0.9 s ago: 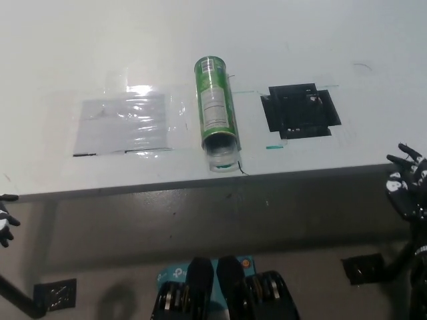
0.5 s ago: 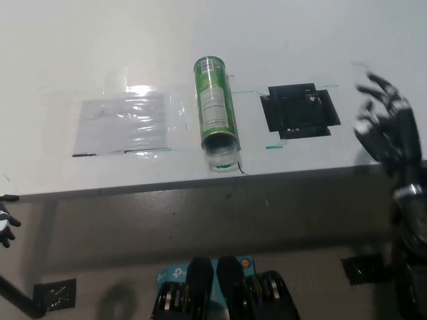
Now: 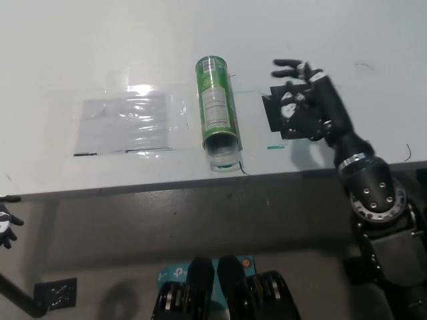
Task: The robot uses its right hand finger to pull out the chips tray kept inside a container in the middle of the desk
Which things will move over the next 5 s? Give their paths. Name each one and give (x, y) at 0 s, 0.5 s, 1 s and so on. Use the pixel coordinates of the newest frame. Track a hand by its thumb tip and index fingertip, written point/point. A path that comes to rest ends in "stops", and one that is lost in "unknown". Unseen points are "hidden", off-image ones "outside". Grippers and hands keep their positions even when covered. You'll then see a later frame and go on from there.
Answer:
clear plastic chips tray: (218, 123) (218, 123) (218, 123) (218, 123) (218, 123) (218, 123) (219, 126) (220, 138) (220, 146) (221, 157) (222, 157)
left robot hand: (21, 199)/(23, 223) (18, 198)/(20, 223) (17, 196)/(19, 220) (16, 192)/(20, 214) (14, 190)/(18, 213) (12, 186)/(15, 209) (11, 181)/(13, 205) (10, 178)/(12, 203) (11, 176)/(12, 201) (10, 176)/(12, 201) (10, 181)/(10, 207)
right robot hand: (289, 82)/(271, 74) (262, 102)/(245, 97) (237, 118)/(221, 117) (231, 134)/(207, 137) (242, 146)/(215, 142) (235, 160)/(216, 143) (240, 171)/(218, 154) (246, 194)/(225, 176) (243, 208)/(225, 188) (245, 222)/(228, 198) (248, 214)/(228, 183)

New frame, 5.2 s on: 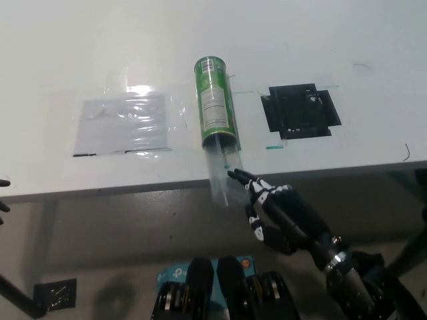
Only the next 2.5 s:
left robot hand: (10, 183)/(10, 210) (11, 193)/(10, 219) (13, 196)/(13, 221) (16, 198)/(16, 225) (19, 209)/(18, 235) (22, 210)/(21, 236)
right robot hand: (248, 206)/(228, 173) (286, 198)/(268, 160) (345, 199)/(334, 157) (396, 189)/(402, 157) (397, 189)/(382, 176) (405, 189)/(387, 178)

